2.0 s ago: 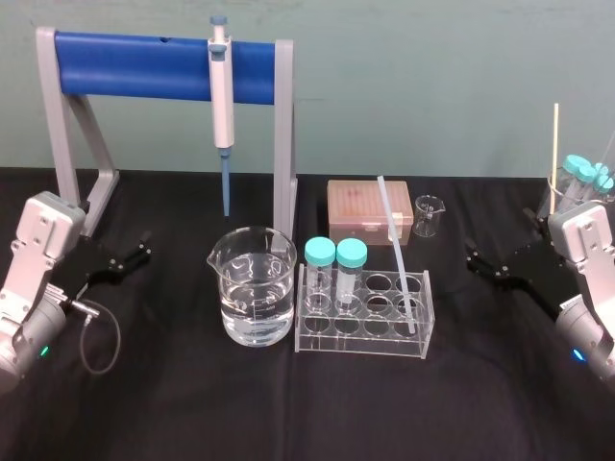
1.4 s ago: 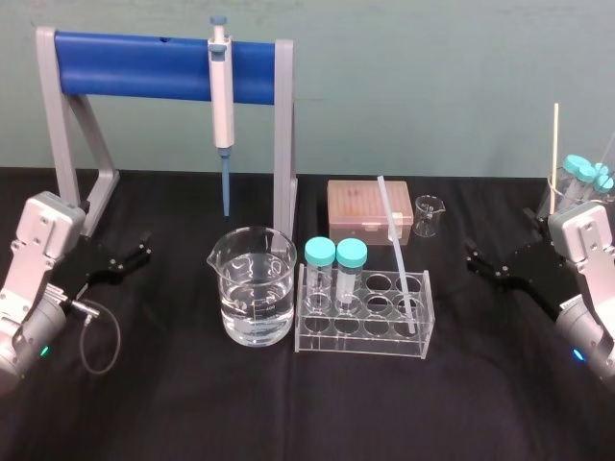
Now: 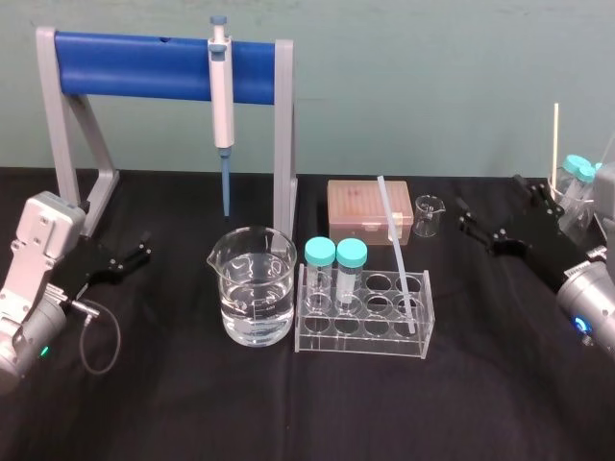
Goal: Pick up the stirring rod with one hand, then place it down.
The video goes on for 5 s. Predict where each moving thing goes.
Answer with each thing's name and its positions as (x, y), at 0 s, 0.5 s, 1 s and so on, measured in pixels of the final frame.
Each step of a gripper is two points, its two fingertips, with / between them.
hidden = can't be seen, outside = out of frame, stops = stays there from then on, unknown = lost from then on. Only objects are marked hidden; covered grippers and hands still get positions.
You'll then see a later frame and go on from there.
robot's right gripper: (454, 198)/(507, 178) (410, 194)/(458, 168) (385, 200)/(430, 173) (359, 204)/(402, 179) (356, 206)/(398, 183) (357, 210)/(399, 186) (355, 212)/(397, 188) (361, 207)/(390, 190) (374, 202)/(382, 197) (377, 201)/(381, 199) (376, 195)/(380, 192)

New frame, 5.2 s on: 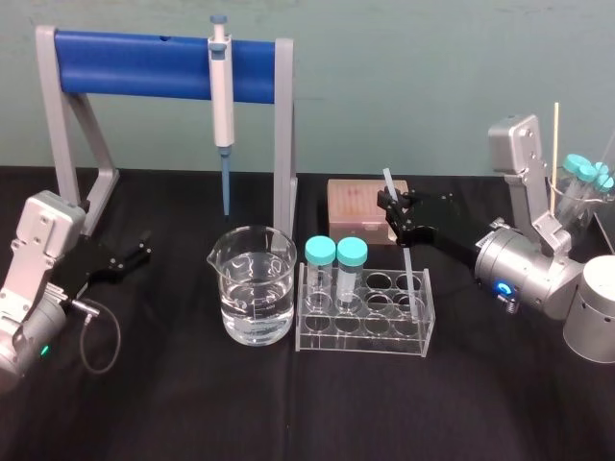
translucent white stirring rod: (405, 244) (403, 243) (405, 236) (410, 222) (419, 196) (431, 159) (436, 154) (436, 158) (434, 157) stops
robot's right gripper: (376, 195)/(381, 192) (373, 198)/(377, 195) (379, 194)/(383, 191) (386, 181)/(390, 178) (393, 143)/(398, 140) (415, 101)/(420, 98) (419, 98)/(424, 95) (418, 101)/(423, 98) (416, 101)/(421, 98) (415, 97)/(420, 94) (416, 95)/(421, 92)

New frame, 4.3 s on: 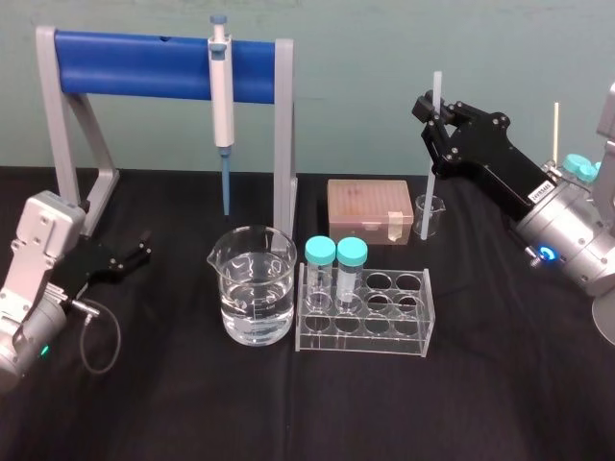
translucent white stirring rod: (432, 156) (432, 154) (432, 153) (432, 152) (432, 153) (432, 156) (430, 169) (422, 190) (415, 204) (414, 212) (414, 221)
robot's right gripper: (415, 99)/(420, 96) (416, 95)/(421, 92) (415, 96)/(420, 93) (414, 95)/(419, 92) (414, 96)/(419, 93) (414, 100)/(419, 97) (413, 105)/(418, 102) (403, 141)/(407, 138) (394, 153)/(399, 150) (393, 164)/(398, 161) (394, 173)/(398, 170)

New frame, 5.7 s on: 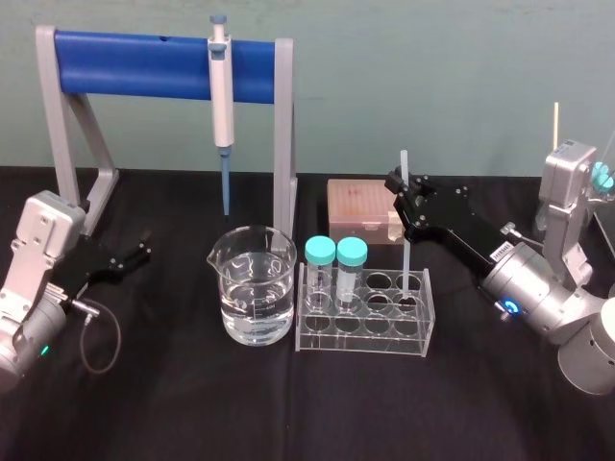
translucent white stirring rod: (406, 224) (405, 226) (403, 233) (401, 240) (402, 244) (403, 244) (399, 253) stops
robot's right gripper: (386, 174)/(391, 171) (385, 176)/(389, 173) (382, 183)/(386, 180) (379, 192)/(384, 189) (380, 196)/(384, 194) (374, 196)/(386, 189) (363, 201)/(394, 182) (361, 203)/(403, 177) (427, 180)/(477, 166) (422, 214)/(471, 205) (422, 214)/(471, 204)

